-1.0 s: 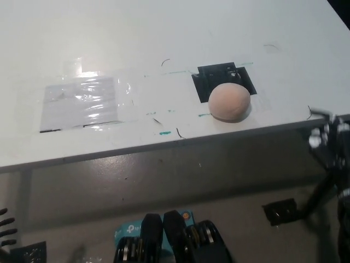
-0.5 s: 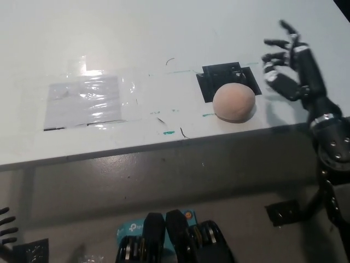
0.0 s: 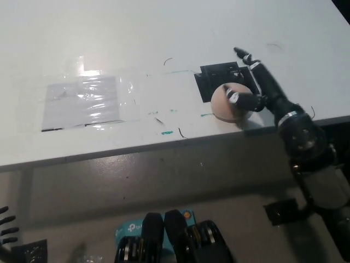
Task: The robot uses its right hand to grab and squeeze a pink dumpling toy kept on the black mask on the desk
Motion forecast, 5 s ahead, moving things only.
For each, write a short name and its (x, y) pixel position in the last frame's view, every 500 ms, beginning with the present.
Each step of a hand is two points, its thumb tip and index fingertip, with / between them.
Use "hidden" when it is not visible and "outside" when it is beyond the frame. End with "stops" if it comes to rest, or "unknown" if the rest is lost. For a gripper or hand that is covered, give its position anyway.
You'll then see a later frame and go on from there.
pink dumpling toy: (232, 102) (228, 101) (222, 105) (218, 107) (231, 81) (236, 61) (231, 79) (231, 105) (234, 102) (234, 105) (234, 105)
right robot hand: (225, 86)/(235, 49) (210, 99)/(231, 69) (207, 99)/(224, 74) (204, 96)/(220, 86) (220, 69)/(237, 59) (226, 47)/(241, 39) (219, 65)/(234, 54) (217, 94)/(231, 70) (218, 89)/(227, 57) (238, 81)/(246, 44) (304, 92)/(312, 63)
left robot hand: (0, 217)/(8, 208) (0, 212)/(9, 202) (0, 204)/(7, 194) (0, 204)/(10, 194) (0, 203)/(10, 194) (0, 202)/(9, 192) stops

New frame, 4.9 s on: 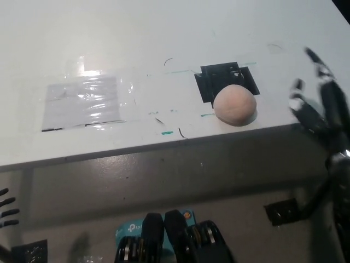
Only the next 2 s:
right robot hand: (300, 80)/(307, 49) (319, 140)/(331, 119) (327, 139)/(335, 119) (324, 140)/(334, 120) (322, 141)/(334, 121)
left robot hand: (0, 200)/(8, 190) (0, 203)/(10, 193) (0, 204)/(7, 194) (0, 207)/(8, 197) (0, 208)/(9, 198)

